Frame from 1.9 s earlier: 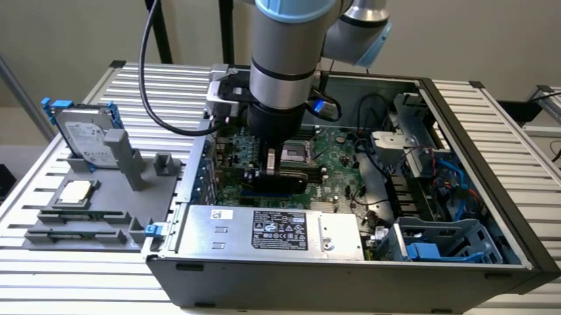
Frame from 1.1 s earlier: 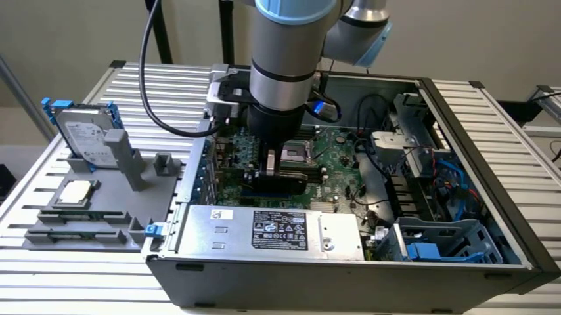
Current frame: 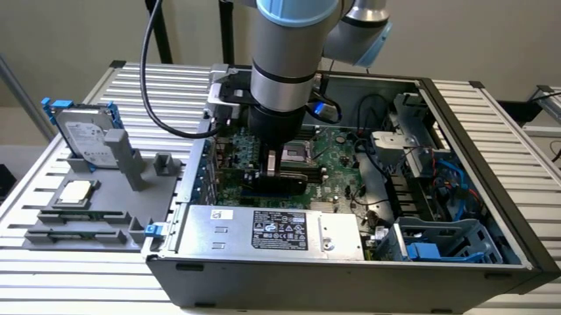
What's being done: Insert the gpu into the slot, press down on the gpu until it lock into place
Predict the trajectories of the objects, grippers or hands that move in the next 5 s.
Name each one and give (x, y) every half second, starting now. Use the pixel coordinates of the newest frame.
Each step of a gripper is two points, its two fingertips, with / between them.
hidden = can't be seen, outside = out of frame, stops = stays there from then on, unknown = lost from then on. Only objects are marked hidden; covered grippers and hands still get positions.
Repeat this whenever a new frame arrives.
gripper: (265, 174)/(265, 181) (265, 174)/(265, 182) (265, 174)/(265, 182) (265, 171)/(265, 183) (265, 163)/(265, 175) (265, 159)/(265, 165) stops

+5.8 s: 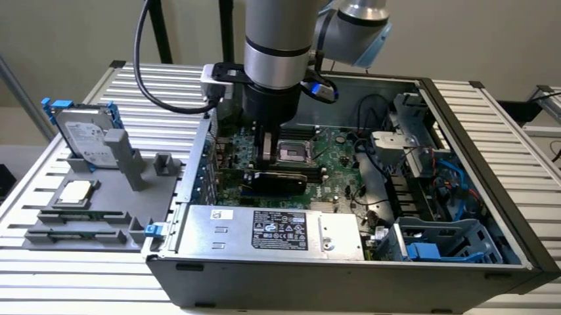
gripper: (262, 166)/(262, 166) (262, 167)/(262, 167) (262, 168)/(262, 169) (262, 170)/(262, 170) (262, 169)/(262, 169) (261, 163)/(261, 163) (254, 163)/(254, 163) (247, 163)/(247, 163) (240, 163)/(240, 163) (234, 164)/(234, 165) (230, 165)/(230, 166)

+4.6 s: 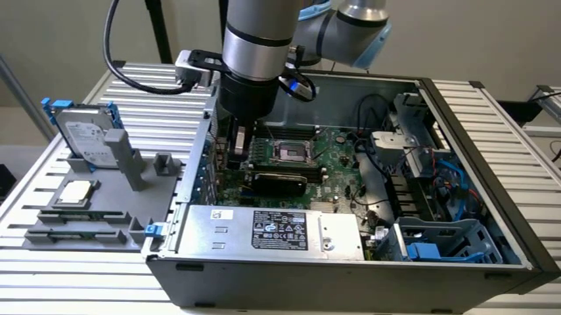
gripper: (234, 165)/(234, 165) (229, 165)/(229, 165) (227, 162)/(227, 162) (226, 162)/(226, 162) (225, 162)/(225, 162) (223, 162)/(223, 162) stops

